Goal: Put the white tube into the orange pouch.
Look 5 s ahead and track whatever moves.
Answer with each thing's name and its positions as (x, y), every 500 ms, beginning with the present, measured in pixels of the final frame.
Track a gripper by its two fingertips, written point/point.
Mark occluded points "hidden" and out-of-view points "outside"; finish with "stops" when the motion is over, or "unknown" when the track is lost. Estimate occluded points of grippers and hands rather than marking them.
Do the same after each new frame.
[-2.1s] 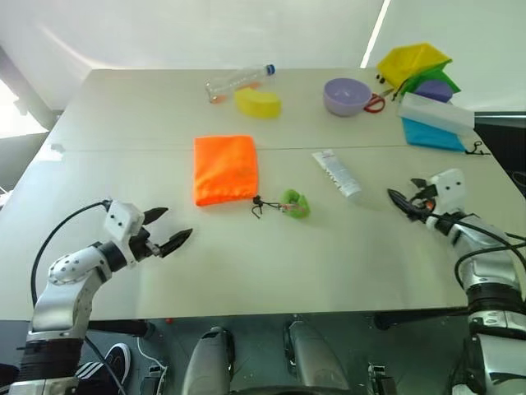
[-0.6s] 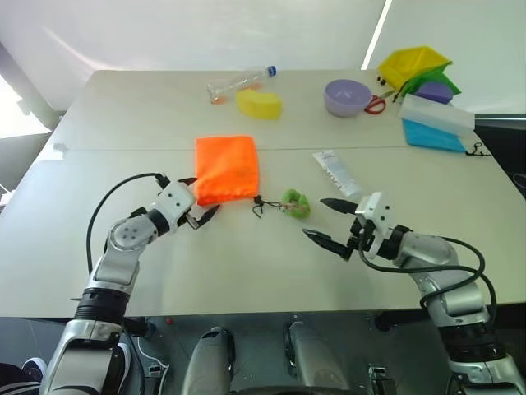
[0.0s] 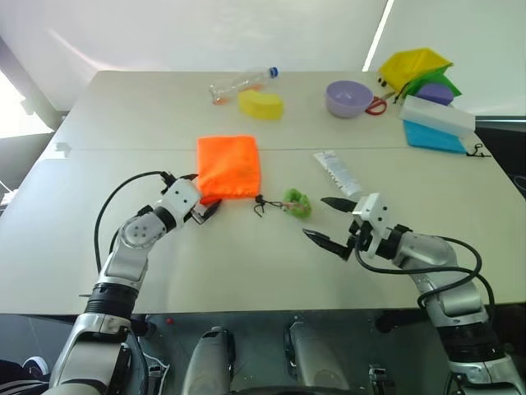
orange drawstring pouch: (228, 168) (228, 168) (229, 168) (227, 170) (224, 179) stops
white tube: (338, 174) (338, 174) (338, 174) (338, 174) (338, 174) (338, 174) (338, 174) (338, 174) (330, 181) (291, 213) (264, 221)
left gripper: (199, 174)/(222, 199) (192, 172)/(217, 198) (196, 176)/(210, 194) (209, 195)/(212, 197) (218, 211)/(221, 213) (219, 215)/(222, 218) (219, 211)/(221, 214) (222, 213)/(224, 216) (225, 215)/(226, 217) (225, 213)/(227, 216) (224, 210)/(226, 212)
right gripper: (321, 199)/(302, 230) (318, 199)/(301, 230) (320, 195)/(301, 225) (327, 192)/(307, 221) (340, 185)/(319, 212) (357, 173)/(330, 194) (357, 182)/(332, 197) (356, 184)/(337, 194) (351, 192)/(337, 201) (326, 220)/(310, 238) (293, 223)/(280, 240)

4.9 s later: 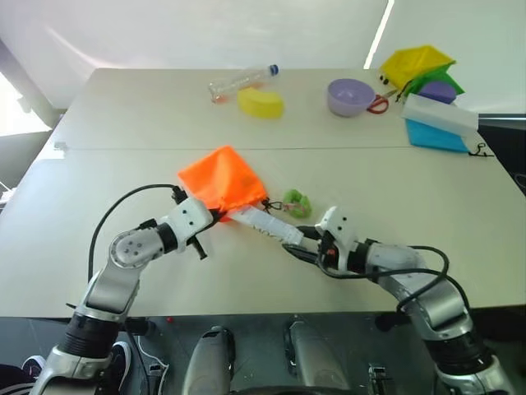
white tube: (265, 224) (259, 216) (252, 211) (236, 204) (225, 199) hidden hidden hidden hidden hidden hidden
left gripper: (224, 211)/(226, 213) (227, 210)/(228, 213) (230, 211)/(231, 214) (230, 212)/(232, 215) (233, 214)/(234, 217) (233, 215)/(235, 218) (233, 216)/(235, 218) (232, 219)/(233, 222) (227, 226)/(229, 229) (228, 222)/(229, 226) (245, 207)/(247, 217)
right gripper: (295, 227)/(282, 245) (284, 219)/(273, 235) (274, 214)/(265, 229) (258, 209)/(248, 223) (247, 207)/(238, 219) (246, 202)/(233, 217) (254, 196)/(233, 219) (272, 194)/(255, 225) (298, 188)/(281, 208) (295, 198)/(290, 203) (297, 195)/(292, 200)

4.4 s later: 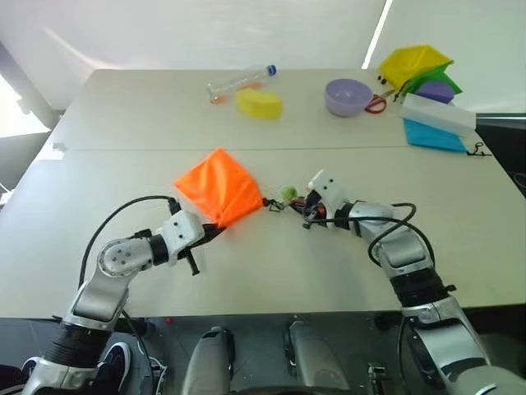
green plush keychain: (295, 200) (298, 197) (301, 194) (304, 191) stops
left gripper: (224, 225)/(226, 228) (242, 210)/(243, 219) (259, 194)/(261, 210) (271, 185)/(273, 204) (275, 188)/(277, 206) (275, 197)/(276, 213) (276, 200)/(276, 212) (277, 202)/(277, 207) stops
right gripper: (294, 198)/(289, 204) (296, 195)/(292, 201) (299, 193)/(294, 198) (301, 190)/(297, 195) (303, 188)/(298, 193) stops

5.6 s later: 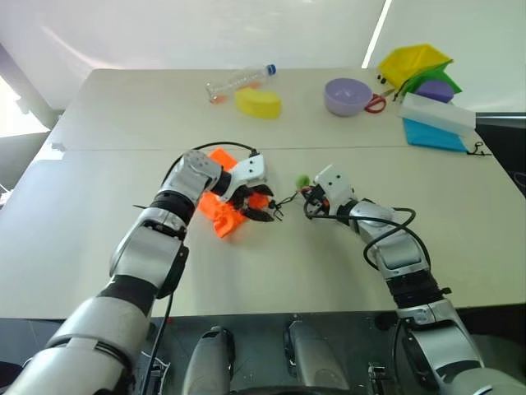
green plush keychain: (307, 188) (307, 187) (307, 185) (307, 183) (307, 183) (307, 183) (307, 183) (307, 183) (307, 183) (314, 174) (315, 172)
left gripper: (275, 195)/(275, 220) (281, 181)/(280, 207) (281, 184)/(279, 208) (277, 187)/(275, 209) (276, 189)/(277, 205) (277, 189)/(279, 204) (279, 189)/(282, 203) (282, 190)/(283, 205) (284, 199)/(283, 203) (272, 194)/(271, 198) (278, 185)/(280, 206)
right gripper: (305, 187)/(301, 192) (304, 185)/(300, 190) (304, 184)/(300, 189) (304, 182)/(300, 187) (304, 181)/(300, 186) (304, 181)/(300, 186) (304, 181)/(300, 186) (304, 181)/(300, 186) (305, 180)/(301, 185) (310, 173)/(306, 178) (311, 171)/(307, 176)

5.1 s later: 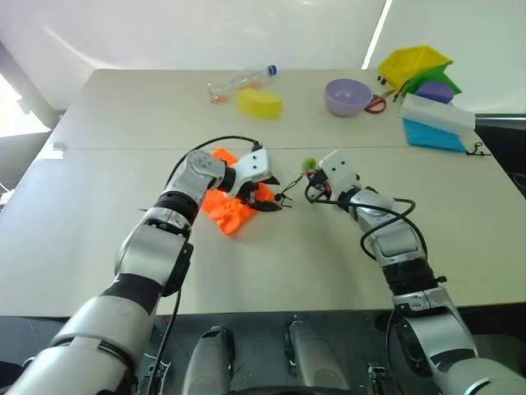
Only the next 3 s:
orange drawstring pouch: (228, 192) (227, 192) (227, 192) (226, 192) (219, 188) stops
green plush keychain: (315, 172) (314, 172) (314, 172) (313, 172) (329, 159) (325, 162) (324, 177)
left gripper: (280, 184)/(283, 208) (280, 188)/(281, 206) (280, 193)/(280, 204) (280, 197)/(279, 202) (253, 203)/(252, 207) (236, 211)/(235, 220) (251, 197)/(249, 225)
right gripper: (311, 171)/(307, 176) (311, 171)/(307, 176) (311, 171)/(307, 176) (311, 171)/(307, 176) (325, 160)/(321, 165) (323, 161)/(316, 167) (330, 169)/(311, 178)

